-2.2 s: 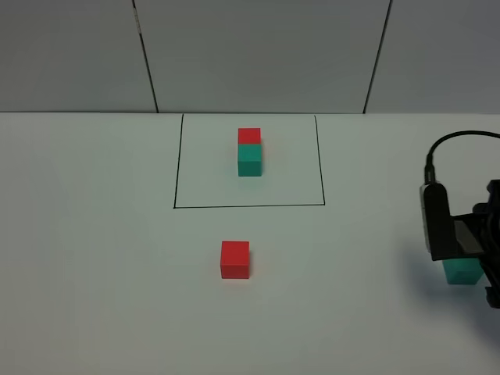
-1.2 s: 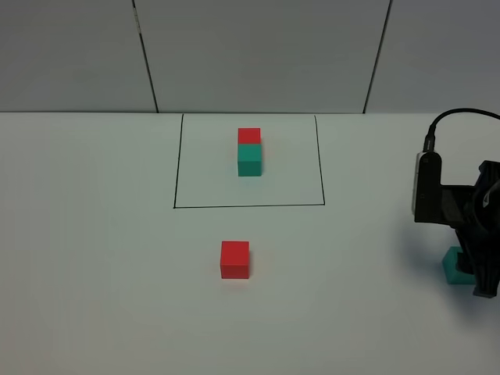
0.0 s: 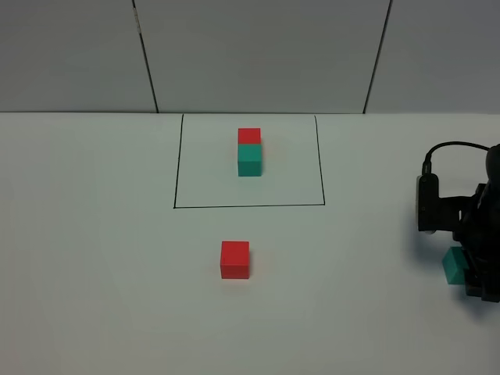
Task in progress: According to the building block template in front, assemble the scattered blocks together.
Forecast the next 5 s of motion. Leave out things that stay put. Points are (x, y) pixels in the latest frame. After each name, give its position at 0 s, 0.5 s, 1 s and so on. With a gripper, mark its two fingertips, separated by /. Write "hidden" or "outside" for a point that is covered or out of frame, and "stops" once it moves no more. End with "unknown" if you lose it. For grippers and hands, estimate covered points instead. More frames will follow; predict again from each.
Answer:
green cube: (462, 266) (462, 266) (462, 266) (462, 266) (462, 268) (462, 271) (435, 268) (381, 255) (335, 268) (305, 271) (292, 268)
black robot gripper: (471, 294)/(464, 249) (468, 292)/(460, 249) (467, 293)/(460, 250) (466, 294)/(459, 252) (467, 293)/(460, 255) (467, 290)/(460, 258) (440, 286)/(433, 255) (384, 272)/(381, 241) (337, 285)/(335, 254) (306, 287)/(305, 257) (292, 285)/(293, 254)

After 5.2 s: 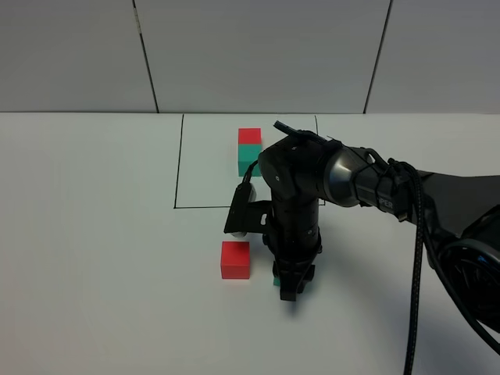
green cube: (287, 267) (287, 264) (285, 261) (277, 259) (271, 261) (268, 262) (266, 262) (265, 262) (264, 261) stops
black robot gripper: (287, 284)/(289, 253) (288, 281)/(288, 250) (285, 278)/(285, 246) (278, 276)/(277, 245) (273, 278)/(271, 247) (269, 280)/(268, 248) (269, 280)/(266, 248) (269, 279)/(265, 248) (268, 278)/(264, 247) stops

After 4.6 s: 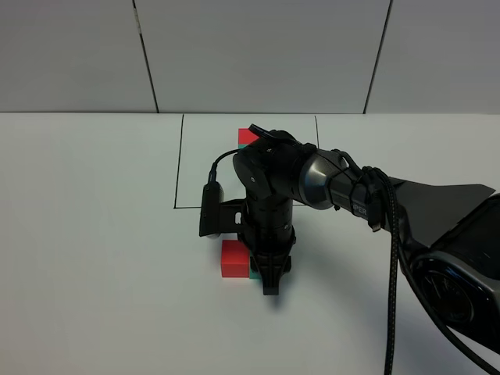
black robot gripper: (267, 277)/(262, 246) (265, 281)/(262, 243) (266, 282)/(265, 229) (276, 247)/(272, 204) (302, 205)/(283, 180) (307, 187)/(289, 160) (262, 230)/(244, 203) (247, 259)/(238, 214) (237, 280)/(235, 223) (239, 279)/(240, 222) (240, 278)/(245, 221)

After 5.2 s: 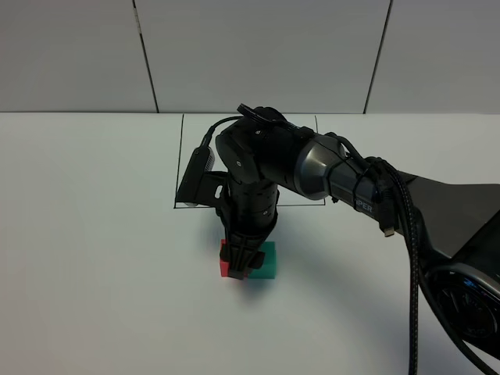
green cube: (262, 259) (262, 259) (262, 259) (262, 259) (262, 260) (262, 261) (262, 260) (260, 256) (259, 251) (265, 247) (264, 245)
red cube: (234, 258) (234, 258) (234, 258) (234, 258) (235, 258) (235, 257) (237, 253) (243, 242) (249, 231) (263, 225) (265, 223)
black robot gripper: (241, 277)/(247, 221) (238, 281)/(246, 225) (237, 288)/(245, 230) (240, 288)/(248, 232) (240, 286)/(248, 235) (238, 279)/(245, 240) (237, 272)/(246, 242) (236, 263)/(257, 240) (236, 253)/(268, 239) (245, 245)/(280, 242) (245, 242)/(280, 243)

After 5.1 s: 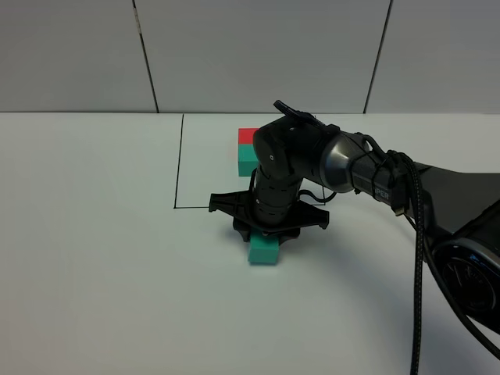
green cube: (264, 245) (263, 251) (263, 256) (263, 258) (264, 259) (263, 259) (261, 259) stops
red cube: (265, 223) (263, 228) (262, 234) (262, 235) (262, 236) (260, 236) (256, 236) (252, 236) stops
black robot gripper: (245, 241)/(280, 243) (245, 248)/(279, 249) (245, 256)/(279, 254) (245, 258)/(279, 255) (245, 259)/(279, 255) (243, 260)/(278, 257) (238, 258)/(276, 254) (233, 248)/(272, 246) (230, 239)/(274, 238) (239, 222)/(291, 217) (281, 191)/(336, 185)

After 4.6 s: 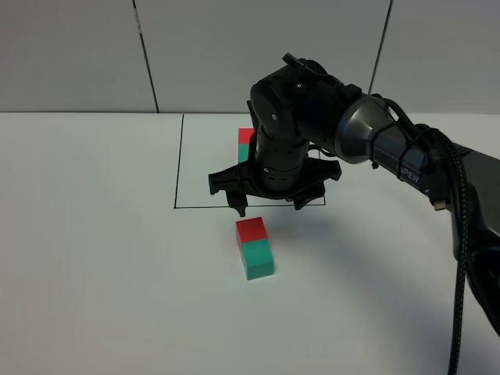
black robot gripper: (242, 216)/(297, 209) (296, 181)/(352, 176) (352, 152)/(411, 151) (419, 146)/(470, 148) (490, 181)/(498, 184) outside outside outside outside outside outside

